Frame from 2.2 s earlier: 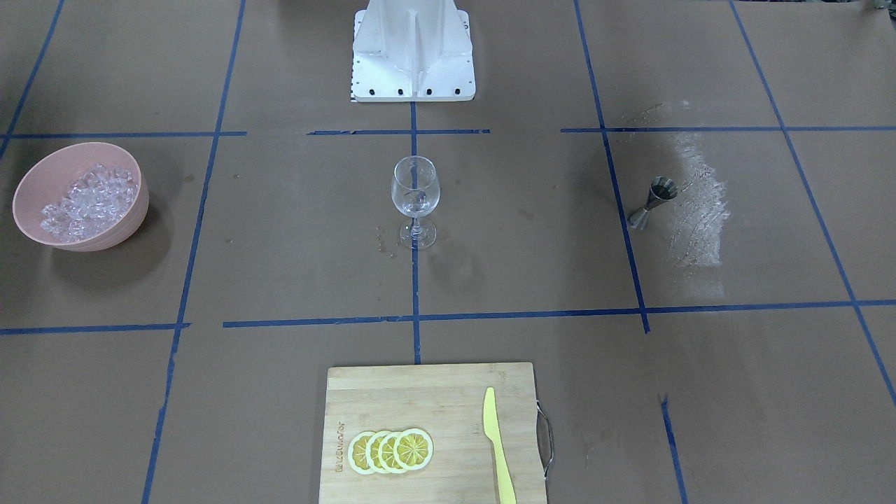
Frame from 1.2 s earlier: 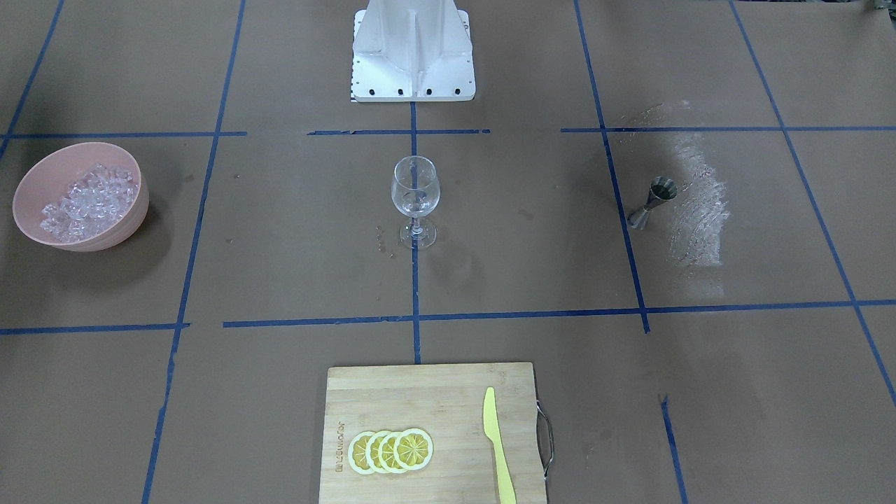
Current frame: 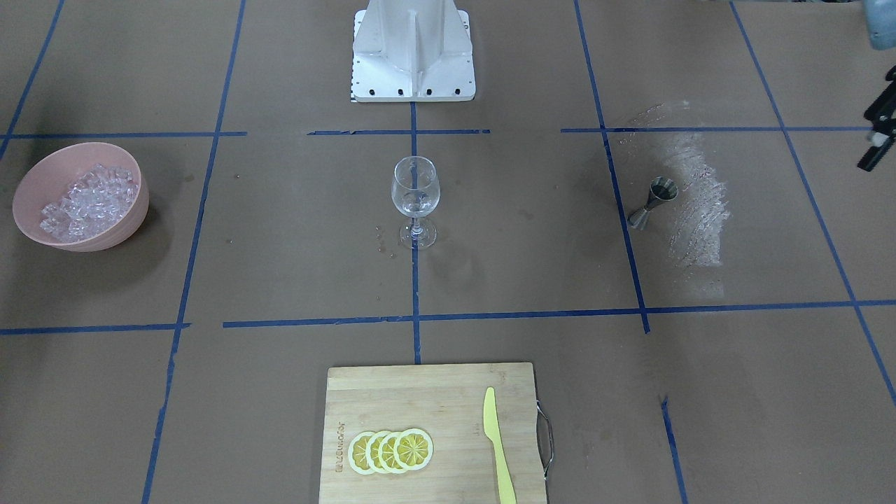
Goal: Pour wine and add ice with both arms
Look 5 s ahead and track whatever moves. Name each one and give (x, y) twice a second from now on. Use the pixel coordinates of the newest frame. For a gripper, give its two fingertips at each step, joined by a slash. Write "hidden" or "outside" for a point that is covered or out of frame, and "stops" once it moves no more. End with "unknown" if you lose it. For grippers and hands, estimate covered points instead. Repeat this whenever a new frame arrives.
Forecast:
robot's left gripper: outside/(865, 173) (794, 206)/(725, 185) (746, 186)/(687, 175) (715, 191)/(662, 189) (697, 198)/(648, 198) (686, 206)/(638, 207) (674, 210)/(637, 211) (664, 215)/(645, 215) (664, 216)/(645, 217) (660, 217)/(643, 217) (654, 216)/(644, 216)

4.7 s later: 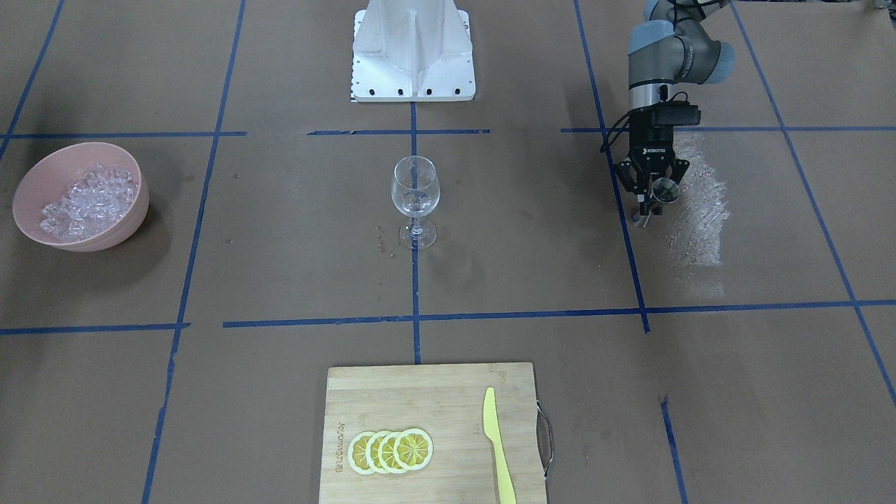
steel jigger: (657, 202) (646, 189) (635, 177) (607, 171) (561, 170) (516, 169) (493, 173) (472, 176) (468, 176) (469, 172) (471, 168)
robot's left gripper: (658, 217)/(644, 217) (653, 215)/(642, 215) (642, 204)/(630, 203) (621, 181)/(608, 179) (568, 180)/(554, 177) (520, 191)/(507, 189) (492, 193)/(481, 192) (478, 192)/(469, 192) (475, 192)/(468, 193) (476, 189)/(472, 191) (478, 185)/(475, 188)

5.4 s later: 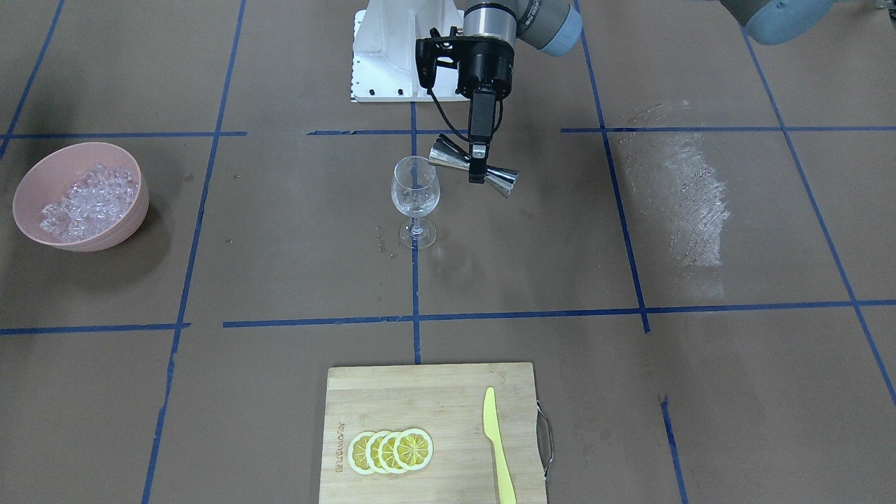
steel jigger: (472, 165) (471, 158) (470, 152) (478, 154) (499, 158) (519, 162) (547, 170) (607, 193) (653, 211) stops
robot's left gripper: (477, 179)/(477, 183) (470, 176)/(471, 181) (470, 167)/(469, 172) (481, 167)/(477, 172) (486, 165)/(476, 164) (506, 169)/(494, 165) (555, 194)/(541, 190) (620, 215)/(607, 213) (658, 233)/(646, 233) (653, 235)/(642, 234) (663, 226)/(651, 225)

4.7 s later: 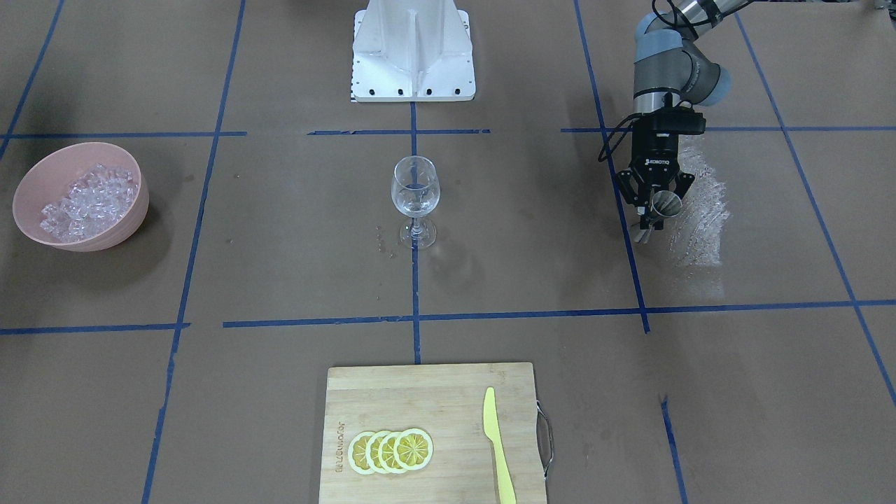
robot's left gripper: (658, 232)/(646, 231) (659, 222)/(647, 222) (650, 219)/(639, 218) (660, 218)/(636, 216) (678, 207)/(630, 204) (694, 193)/(643, 189) (722, 202)/(665, 196) (806, 249)/(738, 241) outside/(879, 267) outside outside

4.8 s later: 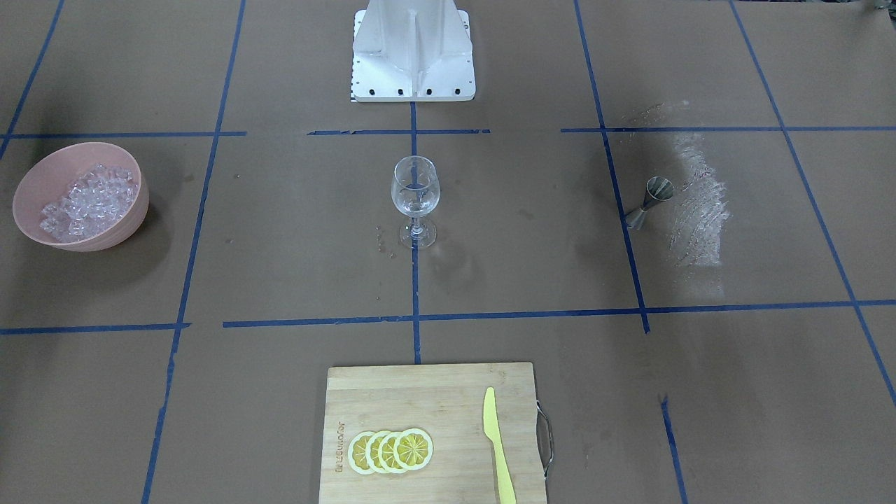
clear ice cube: (88, 197) (88, 197) (88, 197) (88, 197) (88, 197) (88, 197) (98, 190) (142, 179) (244, 164) (347, 149) (400, 152)
robot's right gripper: outside (12, 195)/outside (82, 193)/(28, 205) (93, 191)/(46, 201) (96, 195)/(57, 203) (95, 198)/(65, 205) (91, 198)/(78, 201) (128, 187)/(114, 191) (231, 170)/(217, 174) (365, 144)/(350, 147) (418, 161)/(404, 163)

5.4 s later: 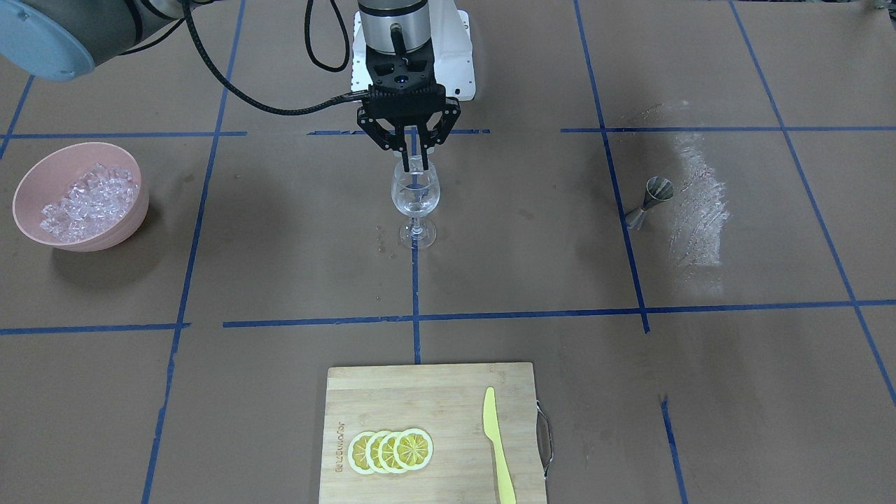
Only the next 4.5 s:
clear ice cube: (414, 164) (414, 188) (414, 204) stops
robot's right gripper: (422, 172)/(408, 174) (422, 172)/(407, 173) (438, 162)/(387, 168) (400, 177)/(337, 183) (211, 228)/(138, 243) outside outside outside outside outside

